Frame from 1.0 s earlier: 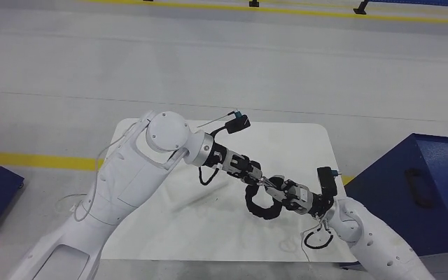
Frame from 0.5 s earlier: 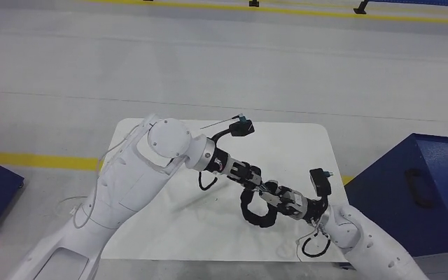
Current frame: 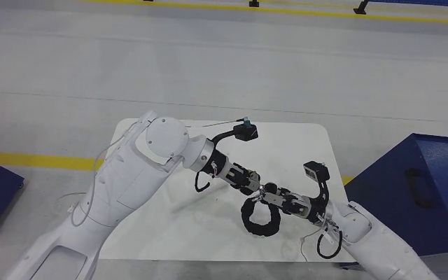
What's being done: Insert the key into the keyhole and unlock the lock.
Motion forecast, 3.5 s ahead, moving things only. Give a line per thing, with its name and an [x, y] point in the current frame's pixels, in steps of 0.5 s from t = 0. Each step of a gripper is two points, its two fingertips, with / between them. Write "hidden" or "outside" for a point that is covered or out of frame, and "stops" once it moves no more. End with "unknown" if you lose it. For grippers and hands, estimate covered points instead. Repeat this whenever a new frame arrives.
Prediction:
small metal key: [258, 185] [259, 186] [258, 185] [262, 172] [258, 180] [250, 199] [250, 193] [251, 190]
robot's left gripper: [260, 189]/[261, 189] [260, 188]/[260, 189] [260, 185]/[260, 186] [247, 166]/[269, 178] [243, 149]/[263, 156] stops
robot's right gripper: [262, 193]/[262, 192] [266, 196]/[265, 195] [266, 195]/[265, 195] [271, 184]/[270, 184] [273, 178]/[272, 178] [262, 203]/[263, 203] [281, 164]/[293, 152] [289, 163]/[307, 147]

